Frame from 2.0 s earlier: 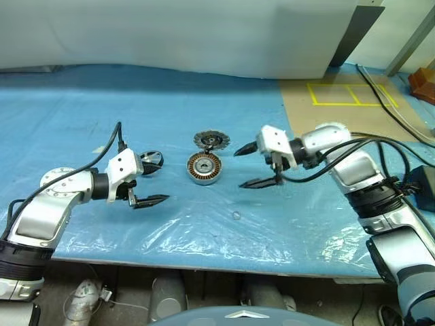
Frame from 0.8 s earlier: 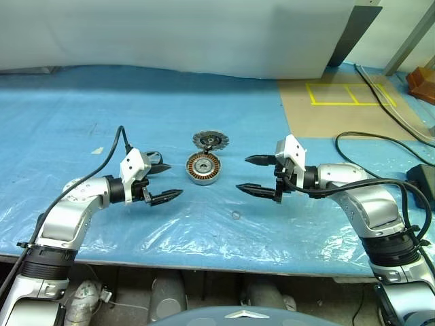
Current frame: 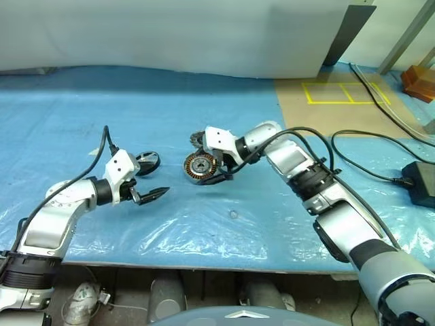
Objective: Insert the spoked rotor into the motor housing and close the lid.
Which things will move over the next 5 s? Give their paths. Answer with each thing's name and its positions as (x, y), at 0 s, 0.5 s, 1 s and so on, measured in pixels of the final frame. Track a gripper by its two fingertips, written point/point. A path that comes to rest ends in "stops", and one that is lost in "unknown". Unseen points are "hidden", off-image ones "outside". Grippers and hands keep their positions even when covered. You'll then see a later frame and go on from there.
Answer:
motor housing with copper coils: (201, 168) (200, 168) (200, 168) (200, 168) (202, 168) (203, 185) (204, 202) (203, 206) stops
round silver motor lid: (207, 140) (207, 140) (207, 140) (207, 140) (210, 142) (212, 156) (213, 170) (209, 175) stops
left gripper: (155, 165)/(170, 188) (156, 166)/(171, 188) (158, 166)/(173, 190) (160, 167)/(175, 190) (163, 168)/(179, 191) (167, 175)/(182, 199) (170, 183)/(184, 206) (174, 176)/(188, 201) (178, 177)/(189, 202) (180, 183)/(192, 210) (181, 186)/(192, 213)
right gripper: (197, 151)/(197, 183) (201, 153)/(203, 187) (202, 156)/(204, 190) (203, 160)/(204, 192) (203, 162)/(206, 182) (204, 178)/(208, 200) (205, 194)/(210, 218) (200, 196)/(208, 223) (222, 183)/(226, 207) (243, 181)/(237, 201) (241, 191)/(235, 213)

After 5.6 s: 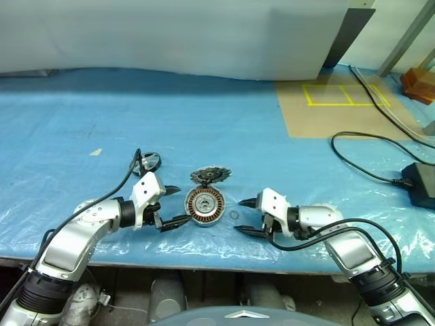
small metal ring: (234, 215) (236, 211) (242, 205) (220, 196) (212, 199) (208, 203) stops
right gripper: (238, 203)/(233, 228) (237, 207)/(235, 216) (242, 200)/(241, 209) (220, 191)/(219, 202) (212, 194)/(211, 204) (208, 195)/(209, 209) (206, 194)/(209, 211) (206, 193)/(209, 210) (211, 196)/(211, 198) (206, 193)/(206, 196) (202, 191)/(203, 193)

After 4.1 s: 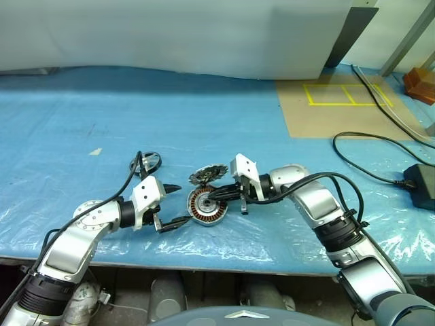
left gripper: (181, 188)/(192, 217) (181, 188)/(192, 216) (181, 187)/(192, 215) (181, 187)/(192, 216) (181, 187)/(192, 216) (181, 188)/(192, 217) (180, 189)/(192, 217) (164, 174)/(178, 199) (136, 150)/(155, 170) (143, 143)/(148, 167) (151, 146)/(147, 171)
right gripper: (208, 196)/(208, 198) (205, 193)/(205, 196) (202, 190)/(202, 193) (205, 200)/(205, 202) (202, 201)/(202, 204) (202, 198)/(202, 201) (201, 199)/(202, 202) (213, 195)/(214, 198) (234, 187)/(234, 190) (237, 184)/(237, 186) (239, 190)/(239, 192)

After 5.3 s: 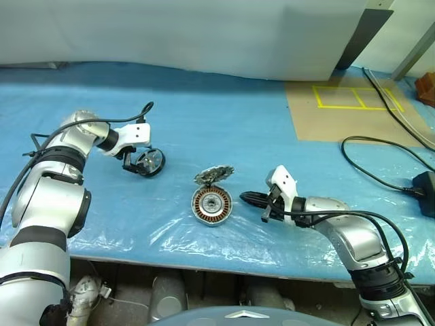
motor housing with copper coils: (211, 206) (211, 206) (211, 206) (212, 206) (215, 206) (229, 207) (229, 207) (228, 208) (224, 212) stops
round silver motor lid: (213, 175) (213, 175) (213, 175) (215, 174) (217, 174) (229, 175) (230, 175) (228, 176) (232, 181) stops
spoked rotor: (150, 162) (148, 166) (146, 169) (160, 181) (202, 203) (217, 203) (223, 210) (228, 202) (224, 203) (225, 203) (220, 203)
small metal ring: (211, 203) (211, 203) (211, 203) (212, 203) (215, 203) (229, 204) hidden hidden hidden hidden hidden
left gripper: (151, 147)/(145, 173) (151, 157)/(146, 173) (147, 162)/(146, 175) (159, 173)/(157, 188) (200, 194)/(196, 210) (214, 194)/(211, 210) (221, 200)/(217, 218) (230, 192)/(226, 209) (224, 194)/(221, 211) (224, 194)/(222, 211) (217, 194)/(213, 211)
right gripper: (240, 195)/(240, 197) (241, 197)/(241, 199) (237, 198)/(237, 200) (239, 198)/(239, 200) (249, 196)/(249, 198) (256, 202)/(256, 204) (258, 202)/(258, 204) (258, 205)/(258, 207) stops

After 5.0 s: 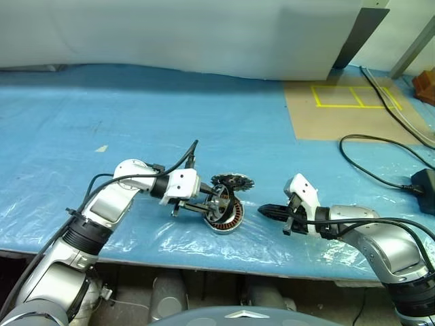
round silver motor lid: (232, 181) (235, 183) (232, 183) (233, 183) (231, 183) (229, 183) (228, 183) (229, 190) (227, 199) (226, 209) (227, 209)
left gripper: (217, 194)/(213, 211) (217, 193)/(211, 220) (209, 194)/(207, 223) (195, 201)/(201, 228) (190, 189)/(197, 213) (189, 181)/(197, 204) (188, 173)/(196, 194) (188, 176)/(196, 198) (189, 181)/(197, 203) (191, 185)/(199, 209) (188, 190)/(198, 213)
right gripper: (258, 209)/(258, 211) (258, 211)/(258, 213) (254, 204)/(254, 206) (223, 209)/(223, 212) (218, 195)/(218, 198) (230, 175)/(230, 177) (242, 154)/(242, 156) (232, 171)/(232, 176) (232, 181)/(232, 188) (233, 191)/(233, 200) (224, 185)/(227, 220)

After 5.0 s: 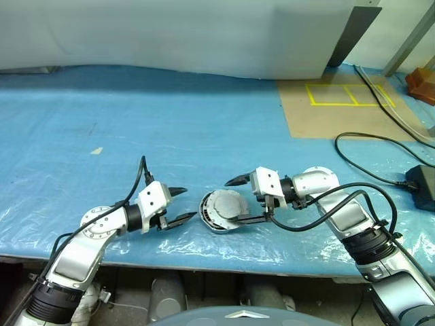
motor housing with copper coils: (221, 213) (220, 212) (218, 206) (217, 203) (217, 203) (215, 204) (215, 205) (215, 205) (216, 205) stops
round silver motor lid: (227, 209) (226, 209) (223, 200) (218, 198) (218, 198) (215, 200) (215, 201) (215, 201) (216, 201) (218, 202) (220, 202)
left gripper: (188, 190)/(198, 213) (187, 189)/(196, 211) (188, 187)/(196, 209) (187, 187)/(196, 209) (187, 187)/(196, 209) (188, 187)/(197, 209) (188, 183)/(197, 205) (190, 181)/(200, 202) (201, 200)/(202, 206) (205, 202)/(204, 204) (207, 202)/(206, 204)
right gripper: (224, 185)/(227, 220) (224, 193)/(226, 221) (224, 185)/(222, 210) (219, 183)/(217, 209) (219, 184)/(216, 209) (214, 186)/(212, 212) (214, 186)/(212, 212) (214, 187)/(212, 212) (215, 187)/(213, 212) (218, 187)/(215, 214) (220, 185)/(217, 217)

